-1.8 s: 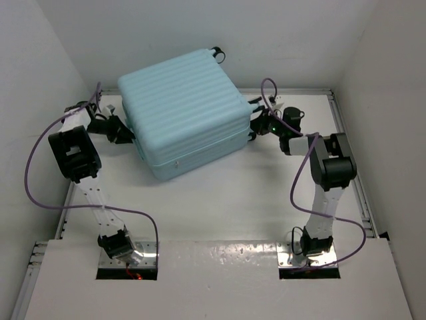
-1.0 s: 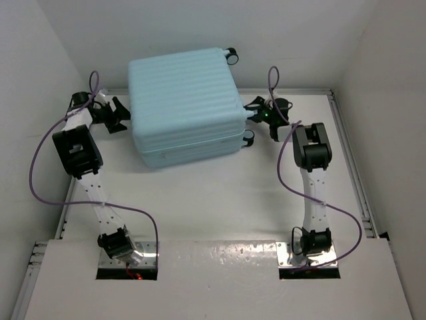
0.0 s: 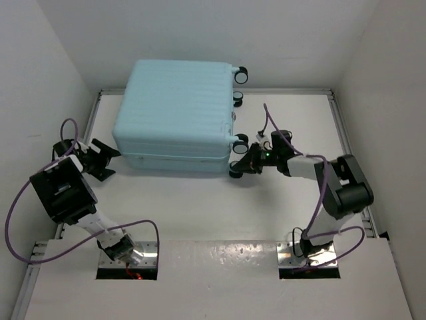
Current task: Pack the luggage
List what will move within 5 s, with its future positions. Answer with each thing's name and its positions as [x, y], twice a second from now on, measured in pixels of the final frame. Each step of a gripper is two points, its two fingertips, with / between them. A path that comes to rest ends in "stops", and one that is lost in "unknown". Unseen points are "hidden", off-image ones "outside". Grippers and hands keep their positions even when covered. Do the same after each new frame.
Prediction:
light blue hard-shell suitcase: [176, 117] [189, 111] [198, 108] [201, 113] [205, 117] [204, 115] [200, 110] stops
robot's left gripper: [116, 170]/[124, 153] [135, 136]/[138, 125] [147, 120]/[149, 112] [157, 124]/[164, 116] [109, 134]/[123, 125] [147, 187]/[153, 174] [164, 162]/[168, 148] [149, 146]/[155, 133] [148, 153]/[156, 141] [148, 156]/[156, 144] [147, 156]/[155, 144]
robot's right gripper: [233, 168]/[233, 168] [268, 139]/[273, 142] [284, 99]/[291, 103] [280, 100]/[285, 105] [278, 108]/[279, 110] [244, 132]/[244, 133] [268, 127]/[268, 128] [269, 140]/[273, 140] [246, 142]/[249, 141] [238, 138]/[242, 137] [243, 134]/[243, 134]

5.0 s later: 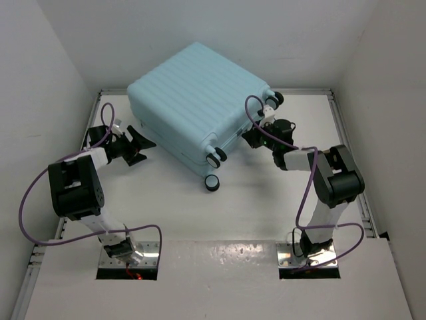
robot's left gripper: [147, 156]/[155, 144] [136, 143]/[146, 135] [175, 150]/[187, 146] [202, 160]/[216, 151] [212, 159]/[228, 145] [215, 157]/[232, 140] [222, 157]/[237, 144] [222, 156]/[236, 148] [195, 140]/[211, 152] [226, 129]/[219, 156] [235, 142]/[219, 162]
robot's right gripper: [243, 134]/[243, 134] [245, 134]/[245, 134] [245, 133]/[245, 133] [245, 133]/[245, 133] [246, 132]/[246, 132] [247, 131]/[248, 131] [248, 131]/[248, 131] stops

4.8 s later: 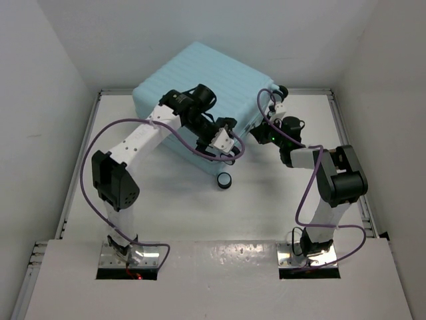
light blue hard-shell suitcase: [205, 107] [205, 107] [201, 108] [194, 109] [185, 108] [177, 107] [171, 105] stops
robot's left gripper: [232, 138]/[218, 160] [232, 153]/[216, 165] [228, 154]/[216, 163] [210, 156]/[199, 165] [188, 158]/[176, 169] [168, 159]/[157, 172] [157, 157]/[148, 171] [154, 156]/[146, 170] [160, 154]/[151, 176] [153, 123]/[152, 150] [98, 66]/[118, 91]
robot's right gripper: [250, 130]/[251, 130] [250, 129]/[250, 129] [250, 129]/[250, 129] [254, 126]/[254, 126] [256, 122]/[257, 122] [246, 115]/[246, 115] [229, 98]/[229, 98] [217, 88]/[217, 88] [229, 105]/[239, 103] [236, 107]/[248, 107] [231, 128]/[242, 133]

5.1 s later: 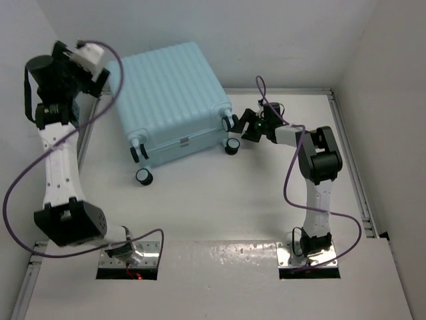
light blue hard-shell suitcase: [168, 105] [168, 106] [184, 111] [190, 113] [179, 113] [167, 113] [167, 113] [167, 113] [167, 113] [168, 114] [182, 115]
robot's left gripper: [71, 58]/[100, 75] [92, 98]/[112, 96] [128, 94]/[143, 93] [103, 67]/[124, 67] [121, 87]/[142, 94] [122, 116]/[140, 125] [128, 135]/[144, 151] [125, 123]/[144, 135] [69, 123]/[88, 114] [92, 124]/[105, 117] [107, 113]/[120, 106]
robot's right gripper: [230, 131]/[241, 137] [228, 143]/[232, 146] [223, 175]/[225, 175] [254, 152]/[256, 152] [230, 144]/[233, 144] [173, 167]/[178, 159] [221, 140]/[231, 136] [246, 112]/[254, 116] [244, 87]/[250, 94] [223, 112]/[227, 116] [247, 122]/[253, 126]

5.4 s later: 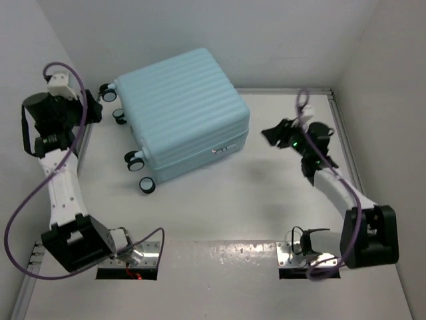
light blue hard-shell suitcase: [182, 115] [182, 115] [182, 115] [182, 115] [182, 115] [182, 115] [181, 114] [180, 110] [187, 96] stops
robot's left gripper: [80, 106]/[101, 105] [101, 125]/[122, 128] [101, 127]/[122, 130] [105, 128]/[125, 134] [135, 145]/[145, 162] [146, 159]/[154, 176] [144, 158]/[151, 171] [121, 156]/[126, 170] [116, 119]/[123, 131] [122, 118]/[128, 129] [120, 119]/[129, 128]
robot's right gripper: [263, 131]/[269, 130] [216, 161]/[220, 159] [210, 152]/[214, 150] [212, 154]/[212, 154] [215, 155]/[215, 155] [214, 154]/[214, 154] [217, 152]/[217, 152] [241, 142]/[242, 142] [245, 124]/[246, 124] [244, 94]/[244, 94] [244, 79]/[253, 79]

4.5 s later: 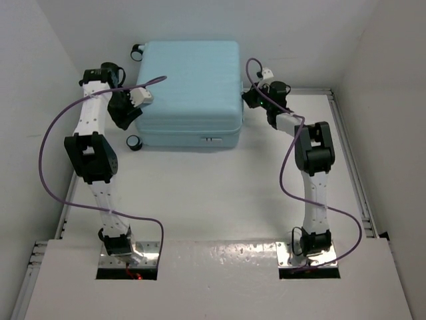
light blue hard-shell suitcase: [188, 95] [188, 95] [188, 95] [188, 95] [188, 95] [177, 119] [174, 125] [174, 125] [174, 124] stops
robot's left gripper: [122, 118]/[128, 130] [120, 119]/[129, 128] [119, 119]/[128, 128] [113, 114]/[128, 127] [113, 120]/[132, 125] [108, 71]/[129, 80] [146, 117]/[161, 136] [207, 171]/[212, 191] [209, 168]/[218, 184] [209, 168]/[212, 174] [204, 171]/[205, 173]
robot's right gripper: [244, 96]/[244, 96] [243, 78]/[251, 78] [258, 80]/[263, 83] [245, 90]/[248, 99] [239, 98]/[240, 99] [224, 146]/[225, 147] [243, 165]/[251, 161] [264, 165]/[268, 165] [253, 150]/[255, 150] [246, 145]/[248, 145] [232, 146]/[237, 145]

